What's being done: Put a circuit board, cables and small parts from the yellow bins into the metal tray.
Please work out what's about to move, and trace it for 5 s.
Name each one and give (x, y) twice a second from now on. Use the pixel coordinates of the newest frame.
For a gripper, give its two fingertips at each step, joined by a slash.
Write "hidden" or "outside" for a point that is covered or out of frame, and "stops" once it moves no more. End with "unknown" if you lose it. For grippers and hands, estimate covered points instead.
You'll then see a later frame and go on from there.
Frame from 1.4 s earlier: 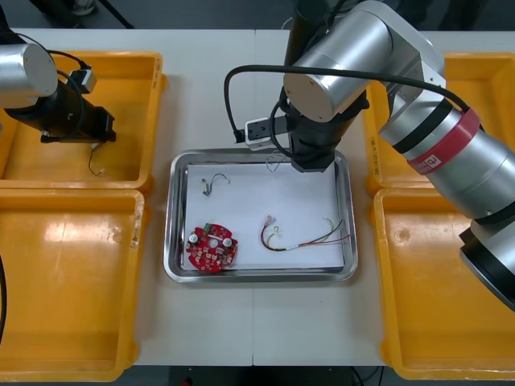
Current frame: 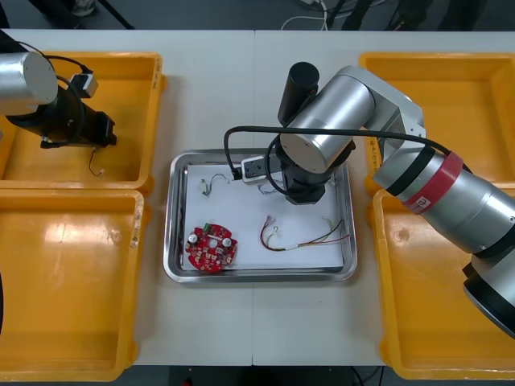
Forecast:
small silver part with thin wire: (95, 157) (95, 157) (95, 157) (95, 157) (96, 156) (98, 155) (85, 151) (73, 148) (88, 141) (121, 129) (168, 163)
robot's left gripper: (113, 142)/(92, 141) (104, 156)/(82, 154) (106, 154)/(84, 152) (105, 152)/(83, 149) (106, 147)/(84, 144) (97, 146)/(93, 146) (97, 148)/(92, 147) (69, 138)/(64, 137) (69, 130)/(63, 128) (116, 118)/(110, 118) (168, 149)/(162, 149)
robot's right gripper: (293, 189)/(291, 177) (295, 196)/(291, 172) (317, 191)/(312, 166) (349, 165)/(350, 139) (398, 129)/(412, 107) (446, 131)/(472, 120) (475, 159)/(506, 155) (505, 183)/outside (511, 199)/outside (505, 198)/outside (501, 206)/outside

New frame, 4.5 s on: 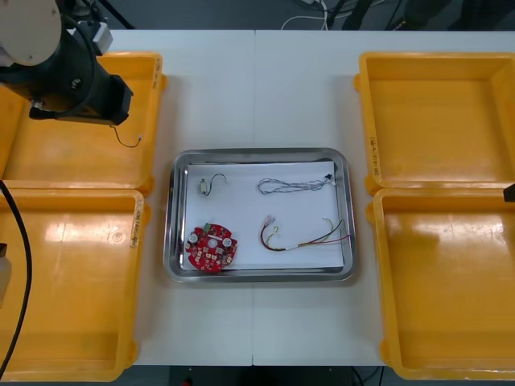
small silver part with thin wire: (121, 129) (168, 163) (206, 184) (227, 189) (235, 195) stops
robot's left gripper: (116, 118)/(110, 118) (168, 149)/(162, 149) (200, 176)/(195, 176) (221, 180)/(216, 181) (239, 184)/(214, 185) (237, 186)/(212, 186) (224, 170)/(196, 173) (183, 131)/(154, 138) (111, 144)/(82, 144) (46, 166)/(15, 166) (12, 198)/outside
robot's right gripper: (505, 198)/outside (501, 206)/outside stops

